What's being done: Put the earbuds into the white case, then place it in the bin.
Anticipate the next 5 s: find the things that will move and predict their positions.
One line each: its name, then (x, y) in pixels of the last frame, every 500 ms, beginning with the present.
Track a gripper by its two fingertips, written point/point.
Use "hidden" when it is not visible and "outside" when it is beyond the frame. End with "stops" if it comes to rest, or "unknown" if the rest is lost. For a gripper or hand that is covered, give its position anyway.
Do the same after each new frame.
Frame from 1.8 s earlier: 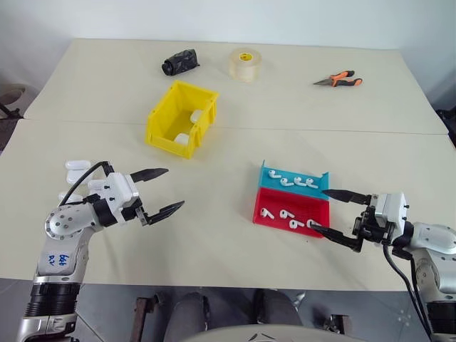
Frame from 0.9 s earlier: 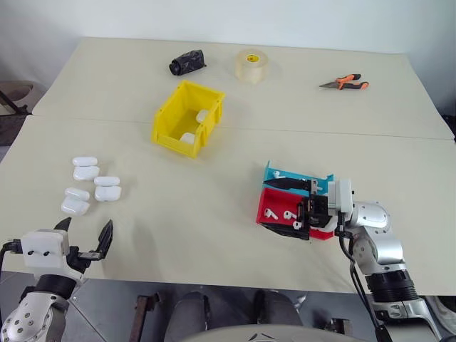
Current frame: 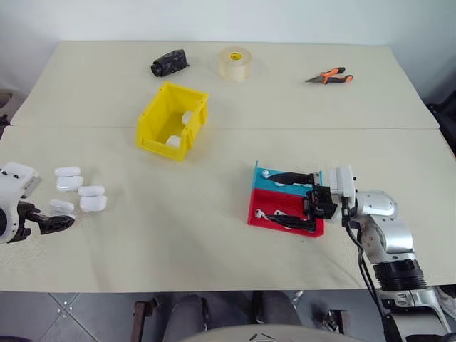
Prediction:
white earbud charging case: (61, 212) (59, 212) (56, 217) (90, 192) (219, 202) (252, 215) (257, 215) (262, 215) (264, 213) (264, 212) (262, 210)
left gripper: (39, 185)/(75, 220) (44, 190)/(77, 223) (44, 201)/(71, 229) (80, 187)/(110, 208) (211, 190)/(231, 222) (252, 197)/(260, 234) (256, 198)/(265, 233) (260, 199)/(270, 232) (261, 198)/(272, 231) (261, 198)/(272, 230) (259, 195)/(271, 228)
right gripper: (266, 177)/(263, 215) (268, 177)/(264, 215) (269, 176)/(265, 214) (273, 175)/(269, 209) (333, 181)/(318, 216) (382, 209)/(361, 242) (355, 210)/(341, 237) (329, 211)/(321, 233) (317, 215)/(312, 230) (314, 219)/(312, 229) (306, 214)/(304, 223)

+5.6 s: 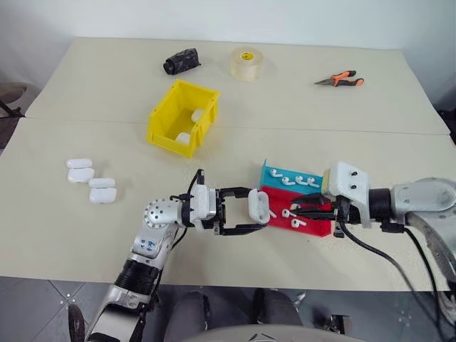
white earbud charging case: (259, 207) (256, 196) (257, 194) (259, 190) (260, 190) (262, 194) (261, 203) (265, 209) stops
white earbud: (294, 208) (279, 176) (271, 171) (269, 173) (268, 177) (268, 185) (265, 196) (268, 202) stops
left gripper: (256, 192)/(267, 225) (254, 184)/(265, 216) (255, 183)/(268, 215) (257, 179)/(269, 213) (258, 179)/(270, 213) (260, 181)/(271, 216) (259, 188)/(268, 222) (262, 194)/(270, 228) (264, 194)/(272, 228) stops
right gripper: (291, 202)/(289, 212) (277, 169)/(273, 179) (269, 163)/(263, 174) (268, 165)/(262, 175) (267, 169)/(261, 179) (290, 164)/(276, 190) (345, 177)/(329, 211) (337, 166)/(325, 196) (316, 160)/(307, 185) (313, 167)/(307, 186) (310, 172)/(306, 186)

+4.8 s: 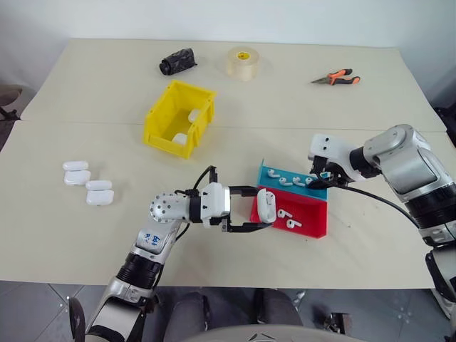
white earbud charging case: (266, 206) (267, 205) (263, 198) (261, 185) (264, 171) (265, 168) (263, 168) (254, 177) (254, 186) (244, 183) (210, 147)
white earbud: (270, 199) (270, 198) (266, 191) (265, 179) (267, 165) (268, 161) (267, 161) hidden hidden hidden hidden
white earbud: (311, 182) (307, 181) (301, 172) (292, 164) (282, 160) (274, 166) (270, 173) hidden hidden hidden hidden
left gripper: (263, 191)/(273, 224) (263, 191)/(273, 224) (260, 184)/(270, 216) (259, 173)/(270, 203) (261, 162)/(274, 190) (261, 160)/(274, 187) (260, 159)/(273, 187) (253, 167)/(260, 194) (257, 174)/(258, 201) (242, 169)/(247, 198) (205, 139)/(218, 160)
right gripper: (311, 171)/(306, 187) (307, 173)/(304, 184) (300, 167)/(297, 176) (291, 160)/(287, 169) (282, 156)/(276, 165) (279, 161)/(272, 172) (281, 166)/(272, 182) (273, 175)/(268, 184) (247, 185)/(246, 188) (281, 178)/(279, 183) (297, 165)/(286, 183)

